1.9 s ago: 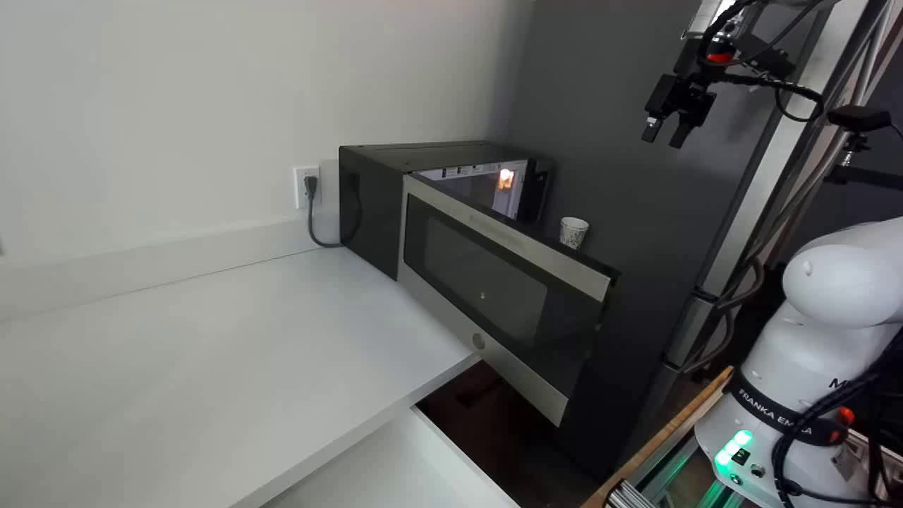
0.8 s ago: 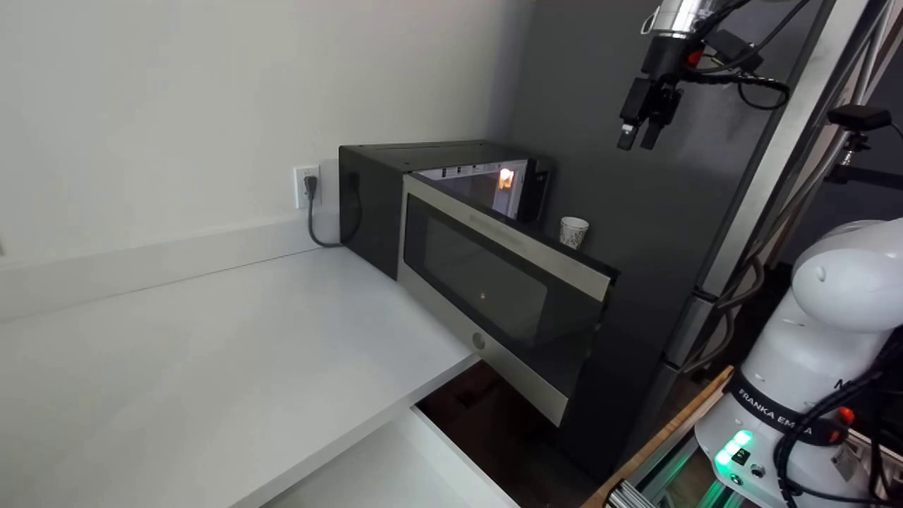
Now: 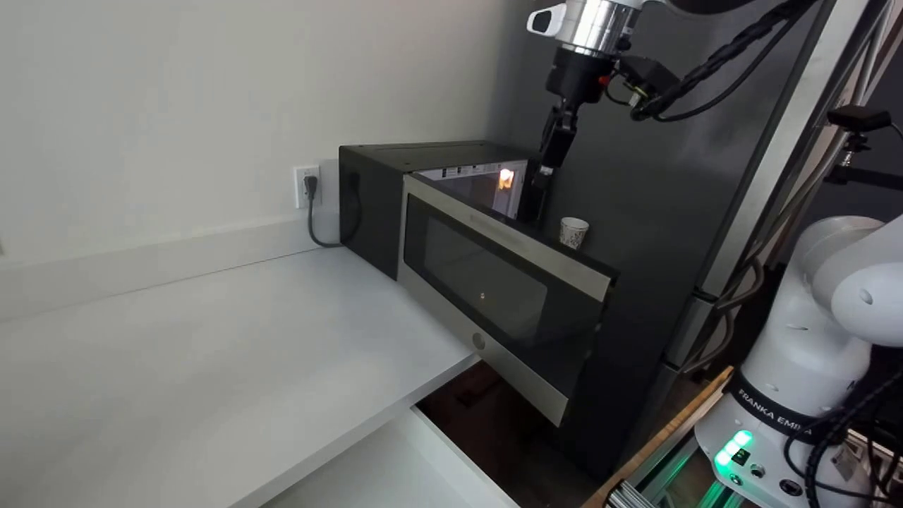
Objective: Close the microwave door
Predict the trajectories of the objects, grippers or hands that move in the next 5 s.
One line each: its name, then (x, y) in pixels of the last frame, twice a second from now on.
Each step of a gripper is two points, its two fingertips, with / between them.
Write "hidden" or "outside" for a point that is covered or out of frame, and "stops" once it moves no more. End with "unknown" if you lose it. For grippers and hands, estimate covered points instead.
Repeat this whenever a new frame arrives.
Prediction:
microwave door: (492, 288) (492, 288) (492, 288) (497, 285) (504, 276) (513, 264) (516, 249) (512, 238) (506, 235) (503, 233) (491, 229)
gripper: (537, 178)/(538, 187) (511, 206)/(511, 206) (508, 228)/(509, 228) (513, 232)/(513, 232) (525, 231)/(525, 231) (539, 226)/(539, 226) (567, 220)/(567, 220) (586, 210)/(586, 211) (588, 205)/(588, 205) (575, 202)/(575, 203) (572, 196)/(571, 196)

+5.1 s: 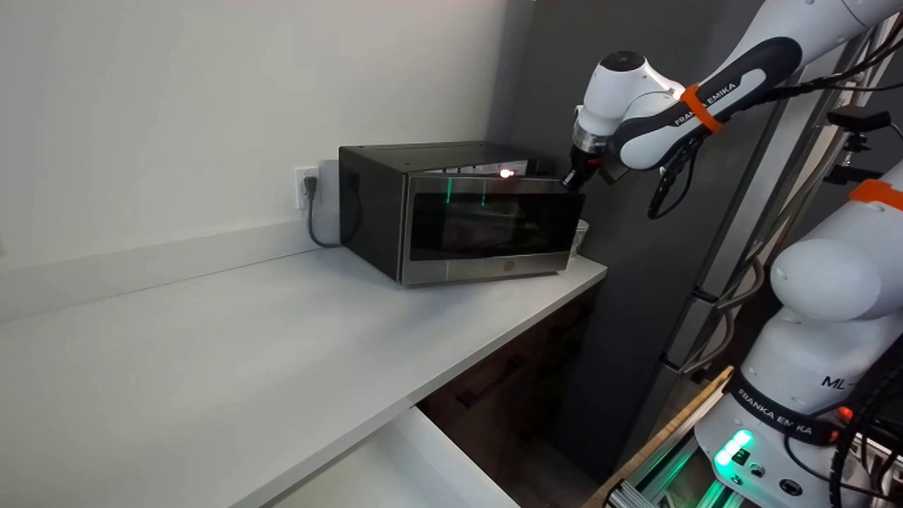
microwave door: (490, 229) (486, 227) (482, 226) (480, 226) (477, 224) (471, 221) stops
gripper: (570, 195)/(570, 195) (565, 189)/(565, 190) (558, 194)/(558, 194) (549, 190)/(549, 190) (549, 181)/(549, 181) (539, 177)/(539, 177) (536, 173)/(536, 173) (536, 173)/(536, 173) (531, 170)/(530, 170) (527, 177)/(526, 178) (550, 195)/(543, 198)

